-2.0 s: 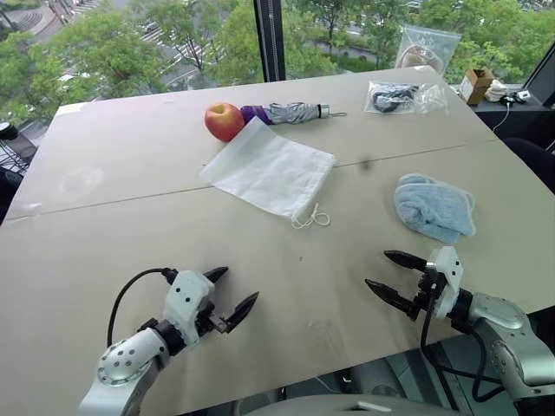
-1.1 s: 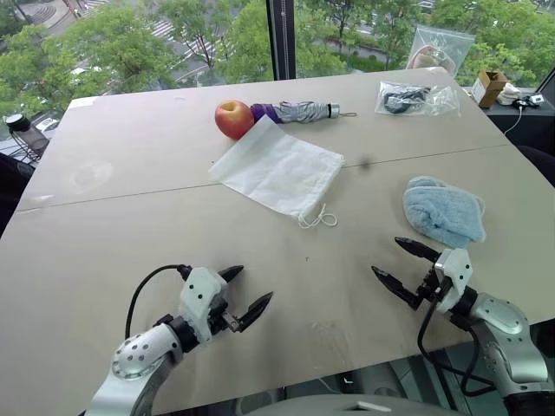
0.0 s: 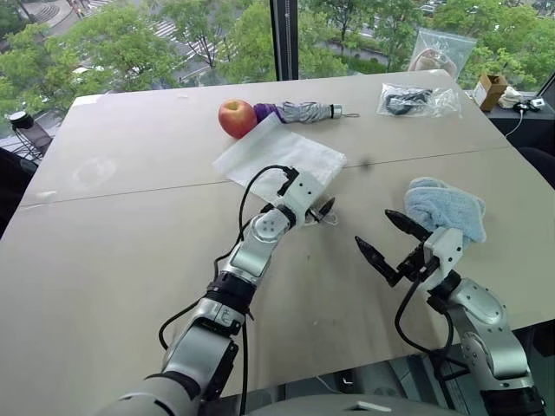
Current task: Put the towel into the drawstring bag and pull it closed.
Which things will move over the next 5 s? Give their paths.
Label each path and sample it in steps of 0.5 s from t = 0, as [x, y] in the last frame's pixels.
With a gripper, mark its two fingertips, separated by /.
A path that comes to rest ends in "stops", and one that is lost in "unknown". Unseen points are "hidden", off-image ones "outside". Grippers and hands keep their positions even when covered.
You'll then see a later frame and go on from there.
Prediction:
white drawstring bag: [279, 167] [265, 161] [250, 166] [250, 173] [251, 175] [249, 176] [247, 177] [247, 172] [244, 171] [247, 170] [251, 170]
light blue towel: [444, 210] [444, 210] [444, 210] [442, 209] [439, 207] [437, 205] [435, 204] [438, 205] [438, 205] [419, 202] [395, 199]
left gripper: [312, 180]/[335, 198] [295, 178]/[301, 182] [262, 184]/[265, 185] [265, 182]/[268, 183] [269, 184]/[277, 190] [275, 190]/[288, 203] [280, 195]/[300, 215] [266, 175]/[286, 198] [258, 185]/[272, 202] [258, 180]/[267, 188] [258, 176]/[266, 181]
right gripper: [385, 210]/[355, 236] [385, 209]/[355, 235] [385, 207]/[354, 234] [447, 210]/[418, 225] [450, 202]/[423, 217] [437, 188]/[411, 208] [424, 175]/[398, 198] [424, 180]/[396, 202] [425, 180]/[397, 201] [412, 182]/[390, 198] [390, 187]/[379, 196]

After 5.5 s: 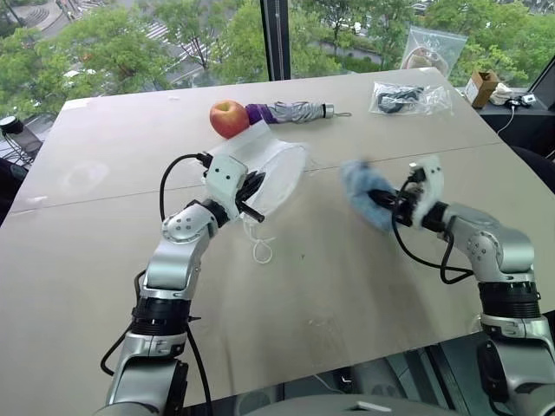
white drawstring bag: [256, 169] [268, 168] [241, 153] [253, 163] [256, 171] [251, 167] [244, 159] [250, 164] [250, 162] [280, 97] [310, 124]
light blue towel: [371, 195] [328, 212] [299, 186] [292, 181] [289, 178] [286, 175] [281, 172] [284, 175] [284, 175] [290, 114] [319, 138]
left gripper: [258, 172]/[265, 173] [271, 169]/[278, 171] [307, 190]/[312, 194] [300, 182]/[304, 185] [295, 175]/[299, 177] [292, 173]/[296, 176] [289, 173]/[293, 177] [277, 172]/[281, 175] [273, 172]/[277, 174] [247, 68]/[251, 70] [255, 125]/[264, 132]
right gripper: [369, 192]/[368, 194] [328, 209]/[326, 211] [299, 181]/[297, 185] [297, 172]/[295, 176] [304, 189]/[302, 192] [294, 187]/[292, 191] [277, 176]/[275, 181] [340, 172]/[317, 190] [343, 161]/[339, 165] [411, 7]/[407, 9] [409, 5]/[405, 7]

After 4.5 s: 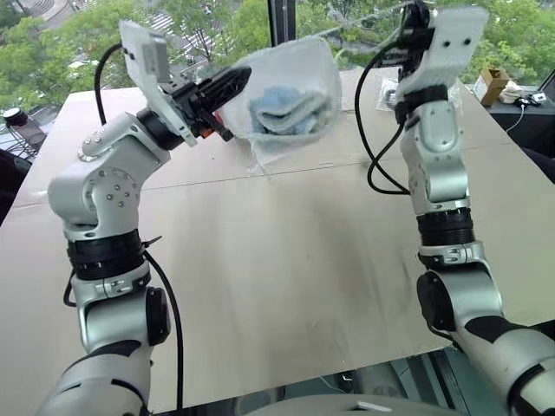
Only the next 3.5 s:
white drawstring bag: [280, 97] [310, 124] [334, 146] [334, 146] [334, 146] [323, 123] [303, 160] [293, 182]
light blue towel: [290, 114] [319, 138] [342, 158] [340, 156] [342, 157] [317, 133] [299, 163] [283, 196]
left gripper: [247, 68]/[251, 70] [255, 125]/[264, 132] [287, 188]/[300, 199] [338, 197]/[352, 208] [348, 199]/[351, 203] [219, 139]/[222, 140] [120, 163]/[124, 163] [220, 206]/[243, 219]
right gripper: [411, 7]/[407, 9] [409, 5]/[405, 7] [398, 3]/[394, 5] [395, 6]/[390, 8] [403, 3]/[399, 5] [460, 45]/[455, 48] [475, 143]/[471, 145] [387, 220]/[373, 238]

